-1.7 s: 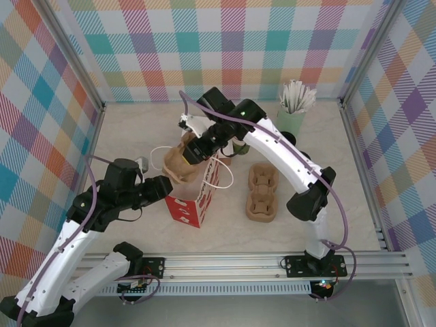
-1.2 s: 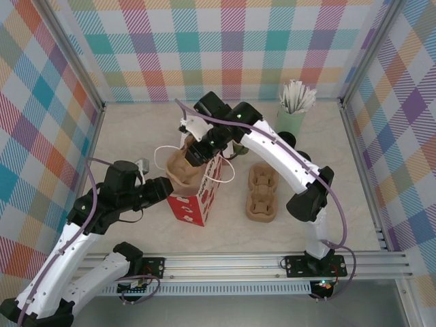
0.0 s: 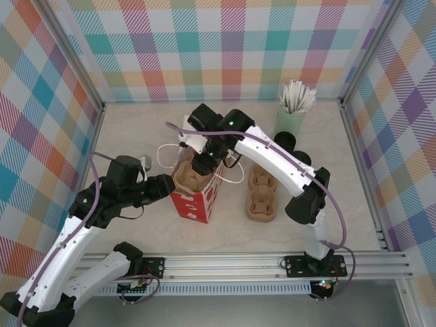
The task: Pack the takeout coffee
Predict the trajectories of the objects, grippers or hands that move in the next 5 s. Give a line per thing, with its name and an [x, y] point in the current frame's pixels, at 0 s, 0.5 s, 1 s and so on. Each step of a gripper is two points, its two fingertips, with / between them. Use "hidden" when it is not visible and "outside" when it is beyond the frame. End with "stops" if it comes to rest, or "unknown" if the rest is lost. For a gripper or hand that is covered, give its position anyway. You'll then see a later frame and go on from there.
brown pulp cup carrier: [196, 168] [199, 170] [201, 172] [201, 173] [202, 172] [203, 171] [204, 172] [204, 174] [204, 176] stops
robot's left gripper: [163, 189]/[174, 184] [159, 181]/[172, 175] [166, 175]/[179, 168] [174, 171]/[180, 169] [180, 170]/[181, 170] [182, 170]/[182, 170] [177, 171]/[178, 171] [175, 171]/[176, 171] stops
robot's right gripper: [200, 170]/[203, 165] [204, 171]/[207, 165] [206, 173]/[210, 167] [206, 173]/[209, 167] [203, 169]/[206, 163] [203, 169]/[206, 163] [205, 173]/[208, 167] [208, 178]/[211, 172] [210, 180]/[212, 174] [209, 183]/[212, 176] [210, 185]/[214, 177]

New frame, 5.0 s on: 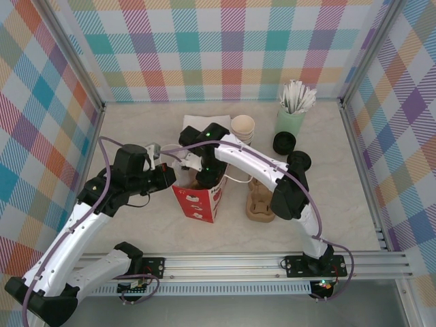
red and white paper bag: [200, 178] [198, 178] [197, 177] [195, 175] [193, 173] [189, 172] [186, 170] [186, 170] [186, 170] [186, 171] [186, 179]
brown pulp cup carrier: [204, 179] [202, 178] [201, 176] [199, 175] [197, 174] [193, 171] [191, 170] [191, 170] [191, 170] [192, 171] [193, 184]
robot's left gripper: [175, 174]/[175, 174] [175, 174]/[175, 174] [174, 175]/[174, 175] [172, 174]/[173, 174] [170, 174]/[170, 174] [163, 174]/[163, 174] [162, 174]/[171, 169] [142, 169]/[164, 160] [153, 130]/[178, 131] [166, 135]/[178, 138] [171, 139]/[171, 139]
robot's right gripper: [210, 185]/[214, 177] [204, 183]/[212, 167] [198, 171]/[210, 149] [201, 156]/[219, 135] [215, 136]/[239, 119] [273, 130]/[301, 128] [283, 154]/[309, 157] [282, 161]/[307, 164] [282, 164]/[307, 166] [282, 165]/[308, 168] [287, 166]/[313, 169]

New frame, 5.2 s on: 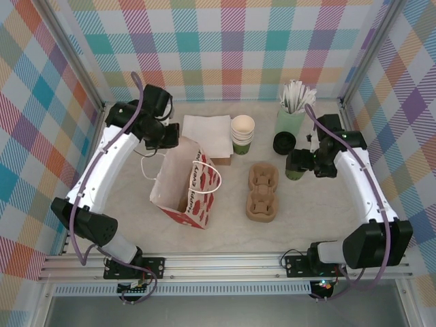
red and white paper bag: [185, 183] [208, 177] [211, 175] stops
brown pulp cup carrier: [193, 193] [212, 184] stops
green coffee cup with black lid: [297, 166] [297, 166] [297, 166] [297, 166] [297, 166] [297, 166] [299, 166] [303, 165] [298, 163] [288, 153] [262, 158]
robot's left gripper: [174, 143]/[174, 143] [177, 149]/[181, 148] [167, 150]/[186, 145] [153, 157]/[177, 151] [152, 163]/[176, 157] [152, 164]/[177, 158] [152, 166]/[177, 159] [155, 163]/[179, 156] [157, 163]/[181, 156] [161, 163]/[185, 156] [171, 165]/[192, 158]
robot's right gripper: [291, 167]/[317, 172] [291, 169]/[317, 173] [288, 172]/[313, 176] [287, 168]/[311, 171] [285, 163]/[309, 165] [286, 164]/[307, 165] [287, 164]/[307, 166] [290, 163]/[312, 164] [285, 159]/[308, 160] [272, 149]/[296, 148] [240, 148]/[262, 143]

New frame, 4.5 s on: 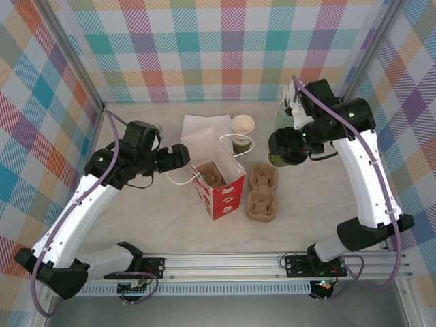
green coffee cup with black lid: [288, 153] [260, 159] [232, 164] [220, 168] [219, 169] [218, 170] [219, 172] [221, 176] [222, 179] stops
robot's left gripper: [161, 163]/[185, 156] [170, 165]/[191, 158] [178, 167]/[196, 160] [178, 169]/[195, 161] [176, 170]/[193, 162] [174, 172]/[191, 165] [173, 173]/[190, 166] [173, 174]/[190, 166] [168, 173]/[187, 165] [156, 174]/[178, 165] [150, 175]/[174, 167]
robot's right gripper: [274, 150]/[297, 148] [241, 147]/[264, 143] [216, 163]/[238, 157] [205, 167]/[228, 160] [204, 169]/[226, 162] [203, 170]/[225, 163] [205, 174]/[227, 165] [208, 180]/[229, 171] [210, 184]/[230, 175] [210, 186]/[230, 177] [210, 188]/[230, 179]

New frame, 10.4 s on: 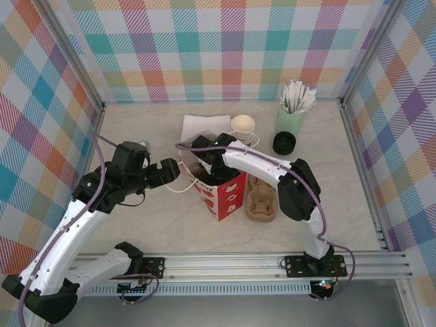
robot's right gripper: [209, 196]/[230, 183] [208, 191]/[229, 179] [208, 183]/[230, 170] [208, 175]/[231, 162] [208, 164]/[232, 151] [220, 151]/[246, 141] [249, 136]/[274, 132] [282, 126]/[305, 129] [296, 115]/[314, 118] [299, 109]/[310, 111] [298, 109]/[306, 110]

